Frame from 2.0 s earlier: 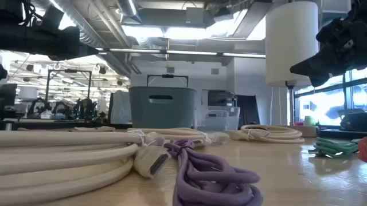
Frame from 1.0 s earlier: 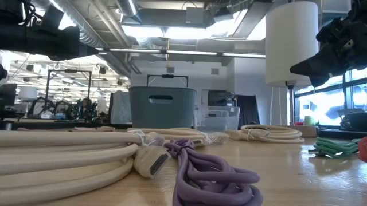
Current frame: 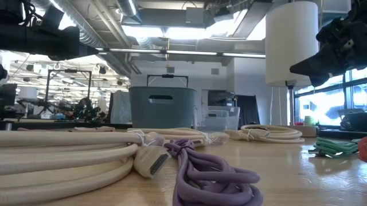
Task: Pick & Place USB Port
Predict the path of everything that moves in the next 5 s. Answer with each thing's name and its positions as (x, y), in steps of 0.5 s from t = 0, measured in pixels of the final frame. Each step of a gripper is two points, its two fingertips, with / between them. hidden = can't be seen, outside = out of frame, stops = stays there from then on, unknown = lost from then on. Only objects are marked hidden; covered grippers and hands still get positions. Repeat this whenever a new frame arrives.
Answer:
small white USB cable: (93, 129) (93, 129) (93, 129) (93, 129) (93, 129) (93, 129) (93, 129) (93, 129) (93, 129) (93, 127) (89, 121)
robot's left gripper: (99, 53)/(99, 53) (100, 51)/(100, 51) (103, 43)/(103, 43) (103, 39)/(103, 39) (103, 38)/(103, 38) (103, 52)/(103, 52) (92, 63)/(94, 62) (97, 93)/(103, 93) (91, 124)/(97, 124) (92, 132)/(98, 132) (95, 117)/(95, 117)
robot's right gripper: (291, 69)/(290, 70) (286, 42)/(285, 44) (286, 33)/(286, 35) (300, 7)/(298, 9) outside outside (249, 65)/(249, 66) (246, 62)/(245, 63) (247, 63)/(247, 64) (246, 58)/(245, 60) (245, 59)/(244, 61)

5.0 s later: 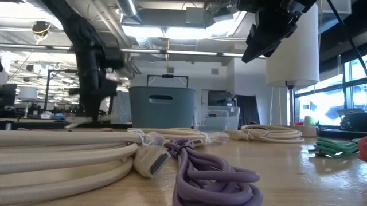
small white USB cable: (89, 121) (119, 51) hidden hidden (170, 2) (171, 3) (179, 1) (188, 5) (212, 11) (217, 37) (212, 57)
robot's left gripper: (95, 117)/(95, 117) (132, 32)/(132, 32) outside outside outside outside outside outside (165, 21)/(166, 18) (138, 44)/(139, 42) (137, 45)/(138, 42)
robot's right gripper: (245, 59)/(244, 61) (242, 59)/(241, 60) (210, 14)/(210, 15) outside outside outside outside outside outside (207, 35)/(207, 35) (198, 61)/(198, 61)

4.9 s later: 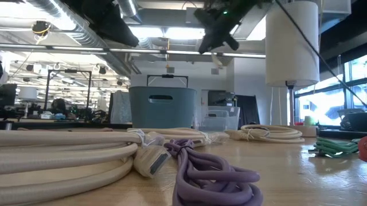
small white USB cable: (212, 53) (213, 74) (213, 84) (213, 95) (213, 106) (213, 112) (214, 112) (215, 110) (216, 109) (218, 115) (219, 127)
blue-grey plastic bin: (162, 108) (162, 108) (162, 108) (162, 108) (161, 105) (160, 103) (159, 104) (158, 105) (156, 107) stops
robot's left gripper: (137, 45)/(138, 42) (129, 54)/(131, 51) (129, 52)/(130, 49) (128, 53)/(130, 50) (127, 54)/(128, 51) (127, 54)/(128, 51) (127, 54)/(128, 51) (124, 57)/(125, 54) stops
robot's right gripper: (198, 55)/(198, 55) (204, 78)/(204, 78) (203, 88)/(203, 88) (204, 100)/(204, 100) (206, 113)/(206, 113) (207, 119)/(207, 119) (206, 118)/(206, 118) (207, 108)/(207, 108) (206, 108)/(206, 108) (209, 121)/(209, 121) (207, 127)/(212, 128)

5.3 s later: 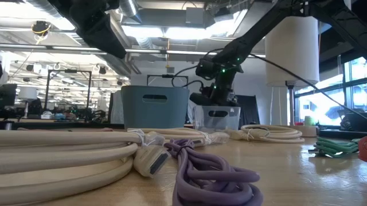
pink bundled cable: (64, 132) (64, 132) (64, 132) (64, 132) (64, 132) (64, 132) (71, 115) (110, 37) (156, 5) (173, 4) (186, 3)
robot's left gripper: (124, 57)/(125, 54) (124, 59)/(125, 56) (124, 64)/(125, 62) (118, 69)/(118, 64) (74, 102)/(78, 101) (73, 137)/(77, 138) (77, 125)/(76, 125) (123, 18)/(123, 18) outside outside outside
robot's right gripper: (205, 124)/(212, 125) (201, 77)/(207, 78) (235, 45)/(237, 49) (291, 10)/(288, 19) (285, 50)/(284, 51) (287, 58)/(286, 59) (283, 56)/(282, 57) (263, 42)/(264, 42) outside outside outside

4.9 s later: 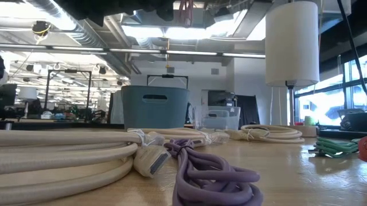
pink bundled cable: (186, 3) (188, 6) (228, 17) (215, 39) (209, 28) (192, 14) (204, 55) (211, 83) (211, 100) (212, 111) (214, 119)
robot's left gripper: outside outside (172, 4)/outside (155, 30)/(154, 25) (156, 29)/(155, 24) (156, 29)/(155, 23) (153, 35)/(151, 30) (150, 39)/(149, 33) (150, 39)/(149, 33) (154, 33)/(153, 27) (156, 27)/(155, 21)
robot's right gripper: outside outside outside (214, 39)/(214, 39) (209, 24)/(209, 24) (192, 12)/(192, 12) (203, 55)/(203, 55) (208, 82)/(208, 82) (210, 102)/(210, 102) (209, 110)/(209, 110) (210, 118)/(210, 118)

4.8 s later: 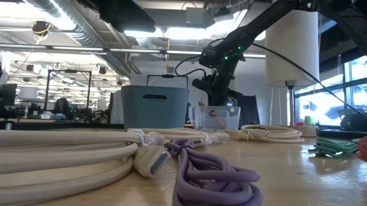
pink bundled cable: (213, 116) (216, 124) (216, 127) stops
robot's left gripper: (155, 30)/(154, 24) (158, 24)/(156, 17) (158, 25)/(155, 17) (156, 28)/(153, 22) (154, 29)/(149, 20) stops
robot's right gripper: (209, 114)/(209, 114) (213, 123)/(213, 123) (210, 122)/(211, 122) (208, 110)/(213, 111) (220, 54)/(222, 59) (284, 12)/(278, 23) (366, 90)/(351, 88) outside (366, 142)/(339, 135) (357, 141)/(337, 136) (365, 159)/(352, 154)

